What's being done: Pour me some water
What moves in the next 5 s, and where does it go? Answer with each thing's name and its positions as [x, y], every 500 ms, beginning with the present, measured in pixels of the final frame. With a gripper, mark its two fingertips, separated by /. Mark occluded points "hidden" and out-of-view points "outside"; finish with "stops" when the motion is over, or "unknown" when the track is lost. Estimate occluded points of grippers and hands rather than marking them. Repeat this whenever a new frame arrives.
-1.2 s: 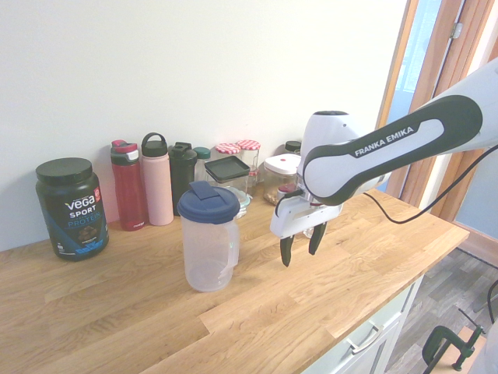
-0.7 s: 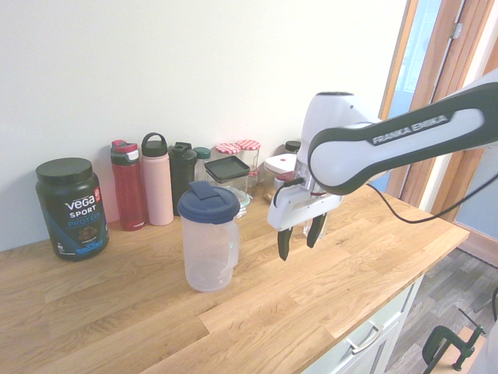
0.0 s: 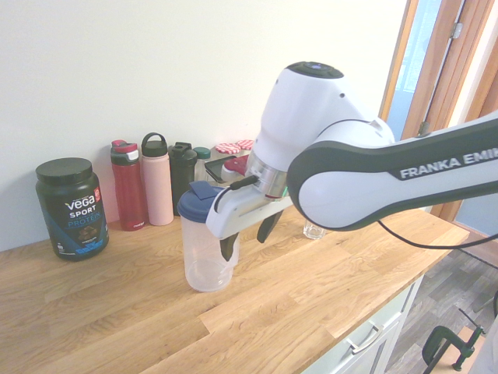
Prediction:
clear pitcher with blue lid: [209, 237] [209, 237] [209, 236] [211, 233] [229, 221] [309, 219] [398, 220] [400, 197] [391, 178] [380, 183] [372, 187]
robot gripper: [227, 261]/[261, 242] [212, 255]/[243, 241] [217, 251]/[237, 242] [224, 245]/[235, 240] [249, 230]/[256, 225] [334, 224]/[336, 220] [428, 219]/[425, 215] [428, 190]/[424, 186] [413, 165]/[409, 162] [396, 168]/[392, 164] [387, 171]/[383, 168]

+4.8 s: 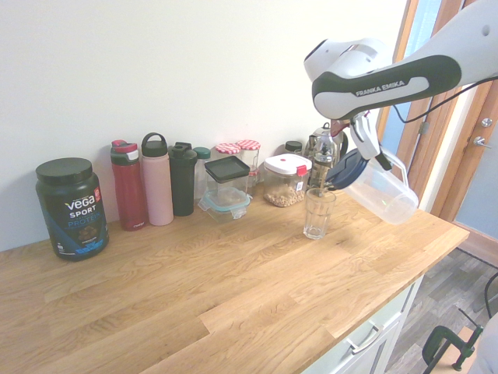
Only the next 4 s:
clear pitcher with blue lid: [373, 185] [371, 191] [380, 182] [362, 211] [299, 230] [228, 222] [217, 225] [211, 228] [205, 231]
robot gripper: [388, 169]/[384, 166] [385, 174]/[381, 171] [402, 168]/[399, 165] [390, 204]/[389, 199] [327, 233]/[329, 227] [250, 234]/[256, 230] [239, 238]/[249, 232] [233, 243]/[246, 235] [228, 246]/[244, 238]

